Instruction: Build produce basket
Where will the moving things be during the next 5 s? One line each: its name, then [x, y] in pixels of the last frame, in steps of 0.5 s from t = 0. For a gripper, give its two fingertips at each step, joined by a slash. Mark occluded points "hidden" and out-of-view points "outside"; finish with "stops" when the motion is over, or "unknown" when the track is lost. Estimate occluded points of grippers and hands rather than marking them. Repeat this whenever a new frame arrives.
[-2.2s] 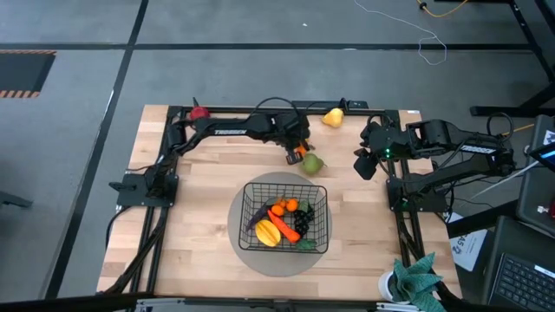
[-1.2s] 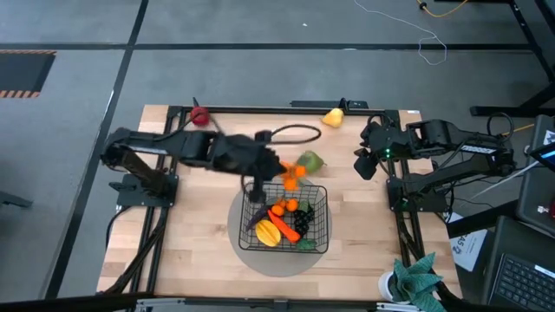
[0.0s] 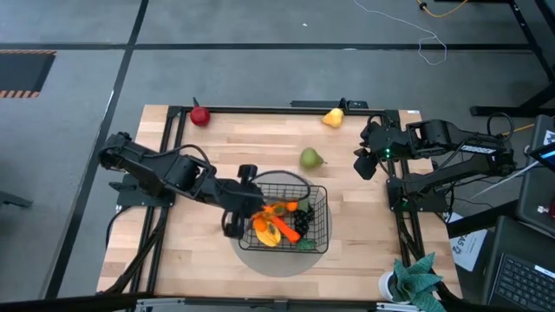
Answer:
red pomegranate: [199, 116] [199, 116] [199, 116] [199, 116] hidden hidden [199, 128] [194, 143] [193, 148] [192, 147] [196, 155]
robot's left gripper: [267, 206]/[266, 209] [267, 199]/[266, 205] [267, 197]/[266, 203] [255, 159]/[257, 164] [227, 104]/[230, 108] [212, 81]/[216, 83] [199, 107]/[202, 109] [234, 140]/[237, 142] [203, 148]/[206, 149] [186, 134]/[188, 135] [185, 145]/[188, 146]

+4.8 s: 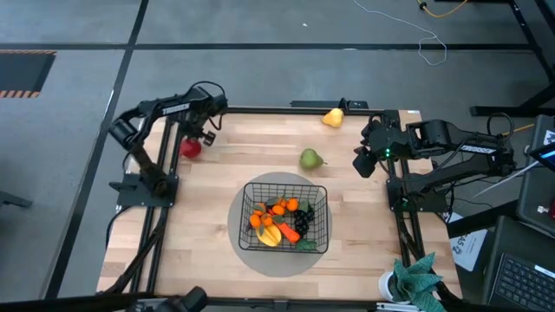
red pomegranate: [190, 147] [205, 166] [213, 167] [212, 166] [212, 164] [212, 164] [212, 165] hidden [212, 161] stops
robot's left gripper: [182, 138]/[185, 140] [204, 152]/[206, 153] [214, 147]/[216, 148] [205, 149]/[207, 151] [205, 151]/[207, 153] [204, 166]/[204, 166] [201, 178]/[201, 178] [208, 175]/[208, 175] [217, 165]/[217, 165] [228, 162]/[229, 169] [229, 159]/[227, 167]
robot's right gripper: [354, 152]/[360, 145] [354, 152]/[360, 145] [355, 163]/[360, 156] stops

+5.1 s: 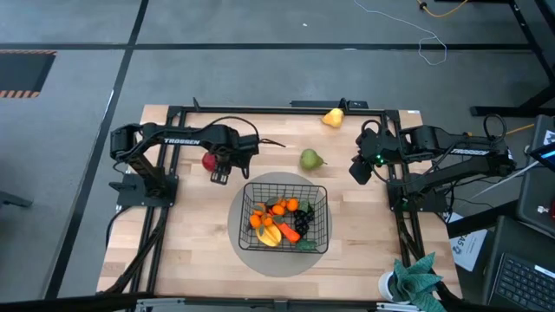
red pomegranate: [212, 161] [212, 161] [211, 161] [209, 161] [208, 161] hidden [283, 188] [296, 209] [306, 219] [309, 236] [309, 236]
robot's left gripper: [229, 159]/[227, 167] [229, 162]/[225, 169] [228, 163]/[224, 170] [226, 159]/[224, 164] [222, 156]/[222, 156] [246, 143]/[246, 143] [293, 181]/[293, 181] [307, 207]/[307, 207] [312, 209]/[310, 214] [298, 182]/[297, 190] [259, 137]/[261, 145]
robot's right gripper: [352, 161]/[358, 154] [352, 161]/[358, 154] [352, 162]/[358, 155] [352, 162]/[358, 155] [352, 162]/[358, 155] [352, 162]/[358, 155] [352, 162]/[358, 155] [352, 162]/[358, 155] [352, 162]/[358, 155] [347, 156]/[353, 150] [330, 125]/[337, 122]

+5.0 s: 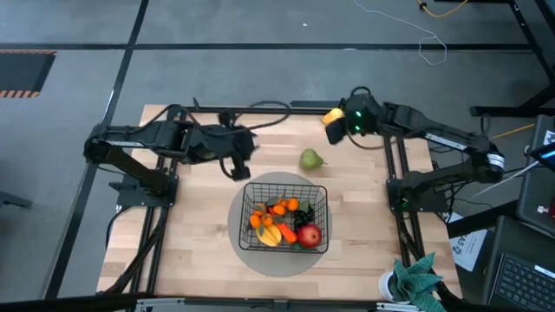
yellow pear: [333, 118] [333, 118] [334, 122] [343, 151] [343, 162] [335, 162] [320, 164] [317, 170] [317, 171] [315, 171] [309, 172]
green pear: [310, 159] [310, 159] [310, 159] [310, 159] [310, 159] [310, 159] [304, 157] [301, 156] stops
robot's left gripper: [259, 137]/[261, 145] [243, 124]/[245, 131] [239, 120]/[242, 127] [239, 121]/[242, 128] [237, 132]/[240, 139] [235, 138]/[237, 144] stops
robot's right gripper: [330, 125]/[337, 122] [326, 109]/[333, 107] [330, 113]/[337, 111] [340, 143]/[348, 140] [358, 159]/[365, 154] [348, 169]/[354, 163] [334, 170]/[338, 163] [327, 171]/[327, 163] [329, 173]/[328, 166] [334, 175]/[333, 167] [322, 174]/[322, 167]

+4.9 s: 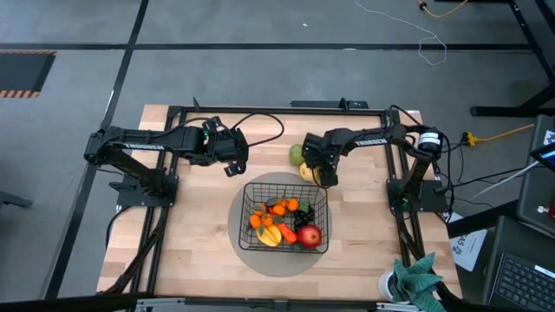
yellow pear: [310, 172] [309, 173] [308, 173] [313, 168] [314, 161] [296, 173] [295, 211] stops
robot's left gripper: [235, 138]/[238, 144] [235, 138]/[238, 144] [235, 138]/[238, 144] [235, 138]/[238, 144] [235, 138]/[237, 144] [232, 137]/[235, 144] [232, 137]/[235, 144] [234, 138]/[237, 144] [231, 162]/[234, 168] [234, 176]/[235, 183] [236, 188]/[235, 194]
robot's right gripper: [322, 173]/[322, 165] [321, 178]/[320, 171] [322, 176]/[322, 175] [329, 167]/[329, 167] [330, 156]/[330, 156] [316, 168]/[316, 168] [314, 201]/[314, 201] [311, 210]/[311, 210] stops

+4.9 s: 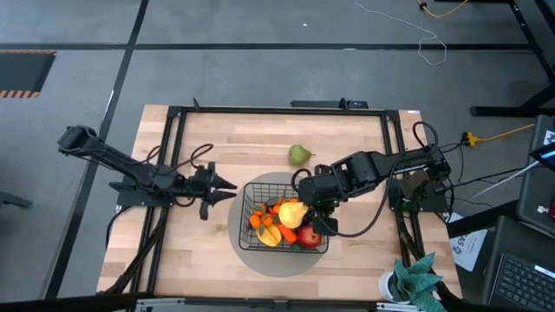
robot's left gripper: [237, 188]/[236, 194] [234, 191]/[234, 197] [227, 191]/[225, 197] [220, 184]/[219, 190] [221, 174]/[221, 180] [217, 167]/[217, 173] [216, 174]/[215, 181] [221, 173]/[220, 179] stops

